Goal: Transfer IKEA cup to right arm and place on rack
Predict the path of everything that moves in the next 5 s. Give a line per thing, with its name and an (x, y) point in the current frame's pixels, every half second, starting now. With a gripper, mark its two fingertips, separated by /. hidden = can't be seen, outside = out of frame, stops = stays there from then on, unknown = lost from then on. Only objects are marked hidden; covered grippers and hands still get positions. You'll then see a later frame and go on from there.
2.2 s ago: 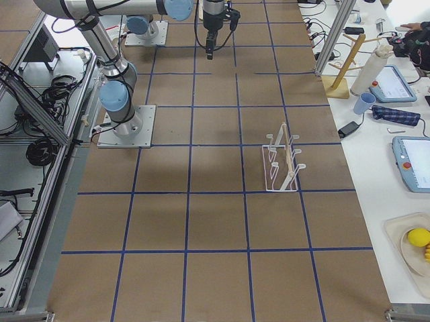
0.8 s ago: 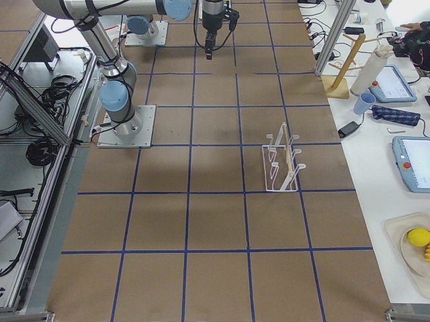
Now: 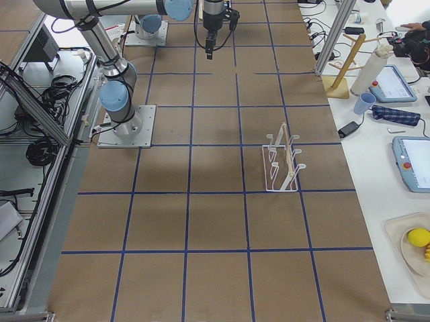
robot's right gripper: (213, 46)/(210, 59) (215, 43)/(212, 56) (214, 35)/(211, 50) (215, 17)/(212, 35) (219, 6)/(216, 27) (223, 9)/(220, 30) (225, 1)/(222, 23) outside/(227, 8) outside/(234, 6) outside/(233, 2) outside/(230, 4)

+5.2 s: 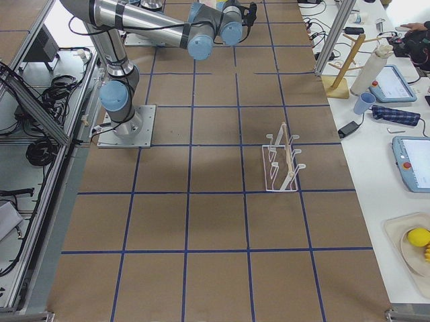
robot's left gripper: outside outside (233, 0)/outside outside outside outside outside (230, 1)/outside outside outside outside
robot's right gripper: outside/(231, 7) outside/(229, 6) outside/(229, 6) outside/(231, 7) outside/(231, 4) outside/(231, 3) outside outside outside outside/(245, 4) (255, 6)/(250, 21)

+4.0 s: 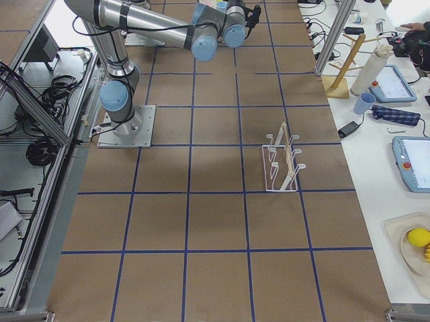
pale grey IKEA cup: hidden hidden hidden hidden (238, 70) (245, 88) (254, 104) (260, 114) (266, 124) (270, 131) (271, 135)
robot's right gripper: outside outside/(245, 4) (255, 6)/(250, 21) (247, 33)/(243, 48) (241, 58)/(239, 72) (246, 78)/(248, 89) (255, 93)/(258, 104) (263, 104)/(266, 115) (267, 114)/(270, 126) (271, 120)/(273, 132) (270, 123)/(273, 135)

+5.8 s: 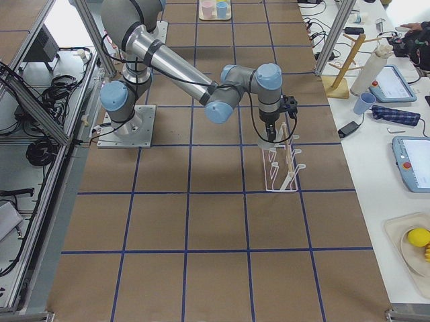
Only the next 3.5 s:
robot's right gripper: (269, 129)/(271, 141) (268, 128)/(271, 144) (266, 121)/(269, 138) (247, 96)/(249, 114) (230, 67)/(228, 83) (224, 50)/(222, 64) (219, 46)/(219, 60) (218, 44)/(217, 58)

